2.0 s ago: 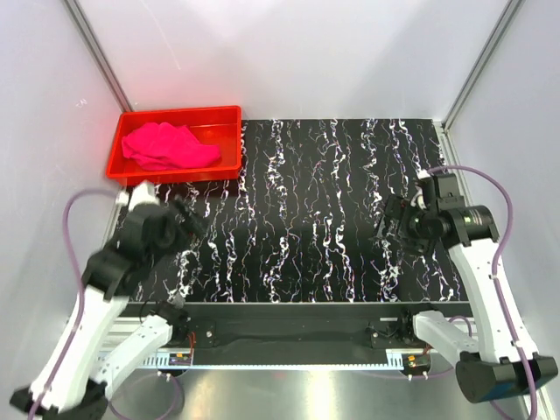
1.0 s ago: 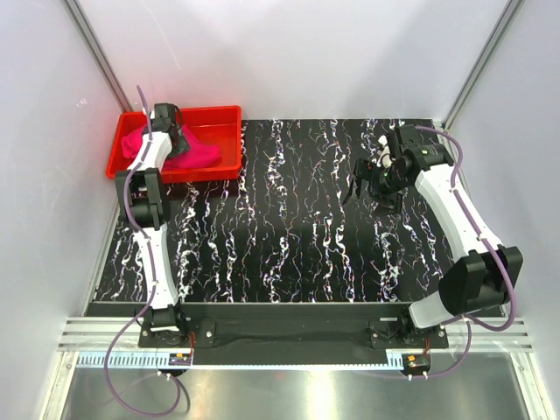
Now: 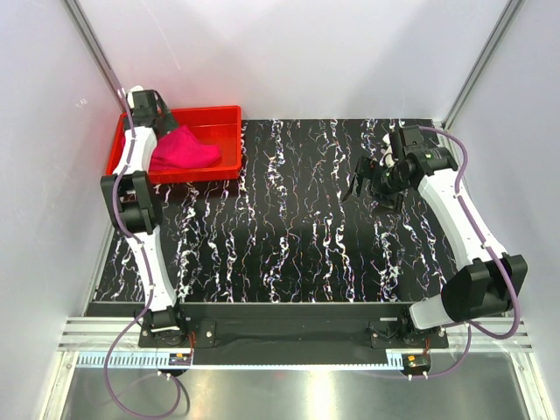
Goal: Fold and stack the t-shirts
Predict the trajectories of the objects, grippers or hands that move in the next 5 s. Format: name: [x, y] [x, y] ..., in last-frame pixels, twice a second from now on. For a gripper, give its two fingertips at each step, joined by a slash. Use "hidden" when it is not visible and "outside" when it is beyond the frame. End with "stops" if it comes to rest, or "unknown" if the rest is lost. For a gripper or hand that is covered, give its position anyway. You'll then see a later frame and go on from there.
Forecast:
pink t-shirt: [169, 147] [170, 134] [170, 117] [238, 127] [243, 209] [266, 210] [273, 218] [281, 226] [284, 229] stops
robot's left gripper: [148, 140]/[169, 127] [164, 156]/[169, 151] [165, 106]/[165, 106] [190, 47]/[190, 47] [244, 169]/[244, 169] [274, 158]/[275, 158] [208, 198]/[228, 188] [286, 251]/[303, 254] [336, 270]/[355, 275] [322, 277]/[335, 281] [327, 269]/[337, 271]
robot's right gripper: [344, 202]/[371, 213] [339, 199]/[365, 211] [339, 199]/[365, 211] [345, 190]/[372, 200] [351, 205]/[377, 215] [346, 209]/[371, 219] [327, 222]/[347, 231] [339, 238]/[361, 247] [391, 220]/[413, 235] [387, 227]/[411, 244] [385, 231]/[407, 246]

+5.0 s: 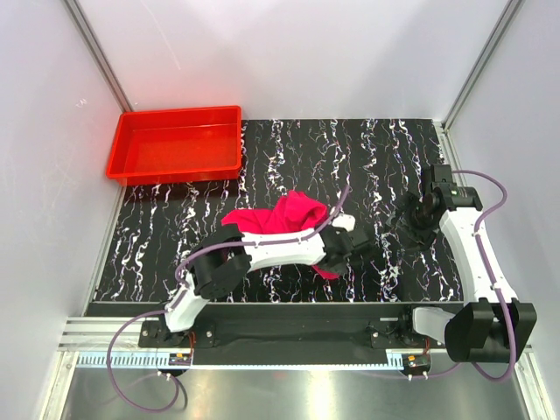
pink t-shirt: [284, 229] [308, 233] [296, 246] [285, 257] [285, 257] [291, 253] [300, 242] [271, 222] [286, 231] [300, 256] [300, 251]
robot's left gripper: [329, 268]/[335, 269] [355, 219]/[355, 219] [272, 147]/[272, 147] [218, 229]/[218, 229] [214, 232]/[214, 232] [204, 230]/[204, 230] [167, 217]/[167, 217] [186, 214]/[186, 214] [157, 213]/[157, 213] [229, 181]/[229, 181] [221, 180]/[227, 179]
robot's right gripper: [386, 232]/[406, 246] [380, 224]/[400, 237] [369, 211]/[390, 225] [328, 264]/[354, 273] [340, 269]/[343, 269] [353, 248]/[353, 248] [413, 192]/[413, 192] [371, 169]/[371, 169] [443, 193]/[443, 193] [370, 174]/[370, 174] [366, 168]/[366, 168]

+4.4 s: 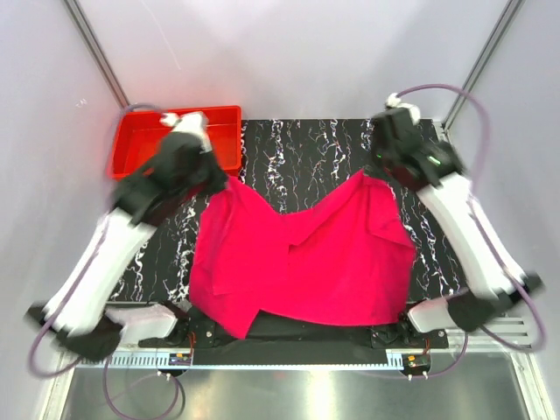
pink t-shirt: [300, 257] [300, 252] [299, 246] stops
robot's left gripper: [227, 177]/[227, 177] [222, 181]/[225, 180] [214, 183]/[225, 180] [225, 248]/[236, 245] [230, 264]/[238, 260] [231, 270]/[238, 264] [231, 262]/[231, 262] [219, 225]/[219, 225] stops
robot's right gripper: [371, 168]/[371, 168] [367, 172]/[367, 172] [365, 170]/[365, 170] [358, 177]/[385, 180] [363, 195]/[389, 202] [361, 201]/[387, 208] [365, 202]/[384, 208] [371, 200]/[386, 208] [374, 200]/[380, 204] [372, 201]/[380, 206] [372, 196]/[379, 199]

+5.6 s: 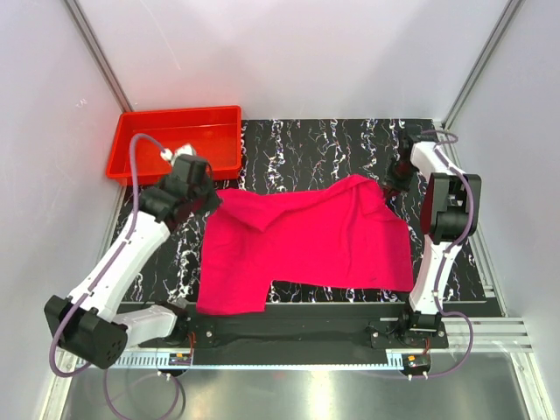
pink t-shirt: [301, 242] [302, 233] [296, 224] [255, 224] [264, 259] [296, 253] [303, 235] [304, 230] [306, 228] [305, 237] [304, 246]
robot's left gripper: [218, 201]/[218, 201] [204, 158]/[204, 158] [170, 142]/[170, 142] [13, 181]/[13, 181] [8, 174]/[8, 174] [219, 148]/[219, 148] [220, 131]/[220, 131] [229, 115]/[229, 115] [232, 122]/[232, 122] [228, 151]/[228, 151] [222, 179]/[222, 179]
robot's right gripper: [386, 198]/[386, 198] [421, 159]/[421, 159] [445, 149]/[445, 149] [466, 150]/[466, 150] [465, 164]/[465, 164] [416, 193]/[416, 193] [411, 192]/[411, 192] [418, 169]/[418, 169] [418, 167]/[418, 167] [415, 192]/[415, 192] [415, 213]/[415, 213]

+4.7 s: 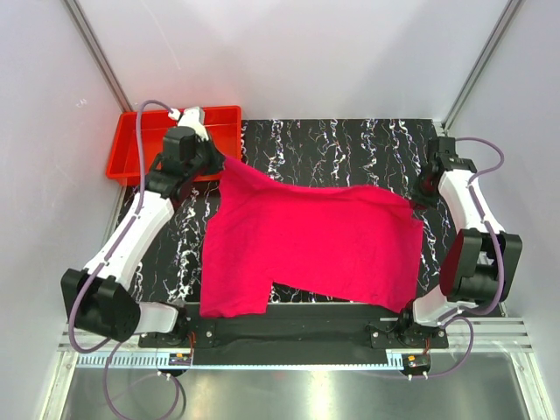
robot's left gripper: [223, 157]/[223, 157] [219, 195]/[219, 195] [216, 205]/[216, 205] [210, 211]/[210, 211] [210, 214]/[210, 214] [209, 220]/[209, 220] [191, 217]/[214, 211] [205, 202]/[221, 198] [213, 196]/[224, 192] [218, 198]/[223, 195] [217, 207]/[222, 204]
robot's right gripper: [414, 207]/[414, 207] [413, 225]/[413, 225] [412, 237]/[412, 237] [419, 219]/[419, 219] [413, 240]/[413, 240] [411, 243]/[412, 244] [401, 223]/[419, 232] [406, 227]/[418, 235] [411, 226]/[421, 234] [418, 228]/[419, 228] [424, 224]/[424, 224]

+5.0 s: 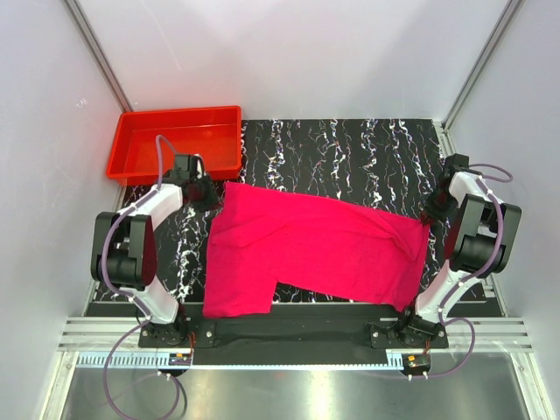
pink t-shirt: [308, 249] [308, 249] [309, 249] [311, 248] [308, 248] [298, 246] [291, 242] stops
robot's left gripper: [217, 207]/[222, 204] [208, 224]/[223, 217] [206, 230]/[223, 222] [206, 234]/[227, 224] [221, 223]/[221, 223] [196, 234]/[196, 234] [177, 239]/[198, 224] [190, 221]/[201, 214] [205, 219]/[211, 215] [203, 224]/[208, 221] [199, 228]/[206, 224]
robot's right gripper: [424, 224]/[424, 224] [423, 221]/[425, 222] [431, 220]/[431, 220] [427, 218]/[427, 218] [424, 212]/[424, 212] [404, 197]/[404, 197] [408, 179]/[421, 186] [396, 194]/[402, 198] [393, 199]/[395, 200] [400, 192]/[400, 192] [397, 194]/[407, 201]

